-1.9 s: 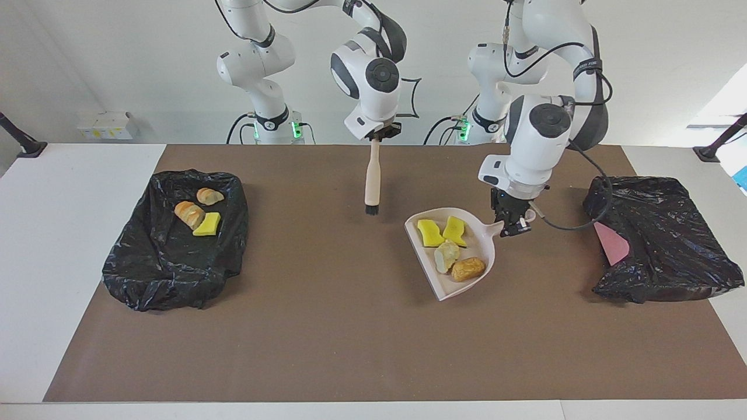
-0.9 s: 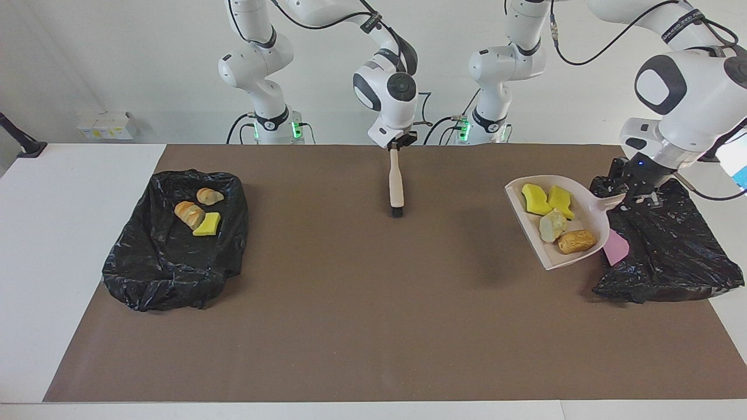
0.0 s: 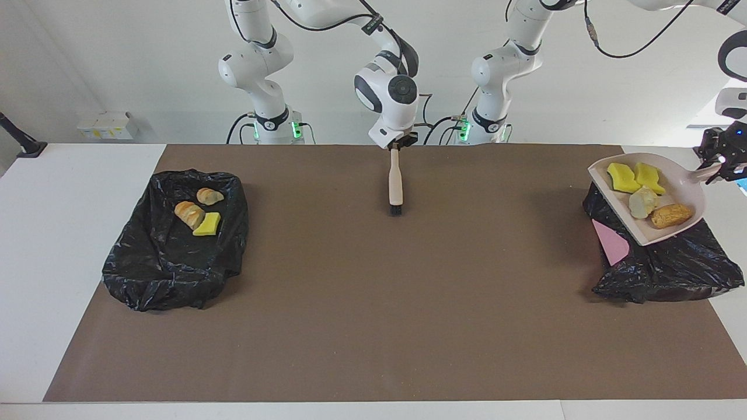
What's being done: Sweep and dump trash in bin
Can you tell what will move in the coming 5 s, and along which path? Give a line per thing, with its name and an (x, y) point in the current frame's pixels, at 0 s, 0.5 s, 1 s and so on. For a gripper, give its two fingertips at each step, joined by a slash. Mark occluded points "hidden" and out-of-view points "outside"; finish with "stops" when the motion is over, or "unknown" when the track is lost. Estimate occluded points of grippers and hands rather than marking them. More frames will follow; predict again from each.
pale pink dustpan: (650, 196) (674, 209) (692, 215) (703, 207) (709, 200) (721, 197) (719, 203) (725, 205) (736, 202) (705, 212) (693, 218)
yellow sponge: (623, 177) (641, 192) (646, 203) (648, 212) (661, 222) (659, 220) (659, 216) (660, 217) (661, 218) (638, 221) (634, 221)
yellow sponge: (648, 177) (669, 190) (673, 202) (660, 204) (656, 195) (668, 193) (668, 201) (673, 205) (682, 202) hidden hidden
small pale croissant: (642, 203) (660, 216) (655, 227) (633, 232) stops
golden brown bread roll: (671, 216) (689, 228) (679, 243) (649, 253) stops
robot's left gripper: (704, 172)/(713, 181) (746, 177)/outside (741, 184)/outside outside outside outside outside outside outside outside (746, 174)/outside
robot's right gripper: (391, 149)/(398, 149) (391, 147)/(398, 147) (387, 149)/(401, 149) (371, 152)/(400, 154) (303, 150)/(337, 151) (232, 132)/(272, 138) (193, 126)/(232, 135) (192, 127)/(232, 136) (191, 122)/(231, 130) (179, 117)/(220, 125) (179, 118)/(221, 125)

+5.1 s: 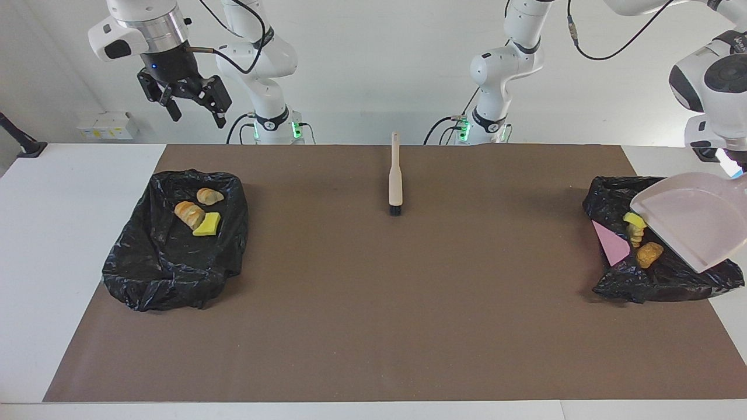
pale pink dustpan: (696, 218) (707, 211) (683, 213) (602, 217) (536, 223) (488, 230) (440, 257) (409, 272) (404, 274) stops
robot's left gripper: outside outside (745, 166)/outside (647, 175)/(658, 183) (560, 175)/(572, 181) (498, 179)/(510, 182) (445, 208)/(456, 211) (408, 233)/(418, 235) (408, 231)/(437, 233) (483, 241)/(518, 238) (548, 220)/(584, 219)

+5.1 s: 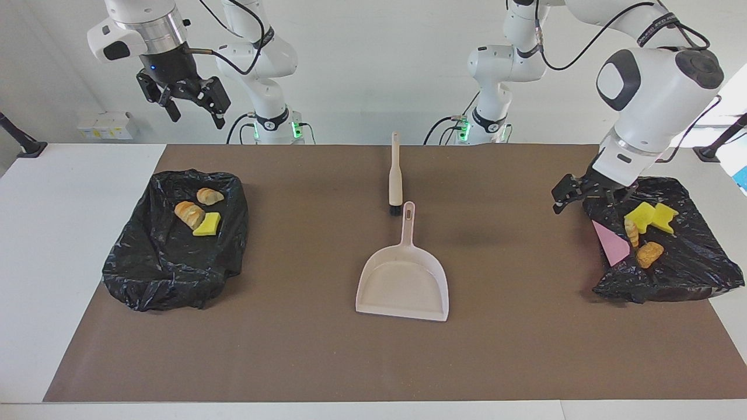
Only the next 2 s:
robot's left gripper: (557, 212)/(594, 212) (563, 187)/(601, 188) (564, 163)/(603, 165) (566, 160)/(606, 162) (568, 157)/(609, 159)

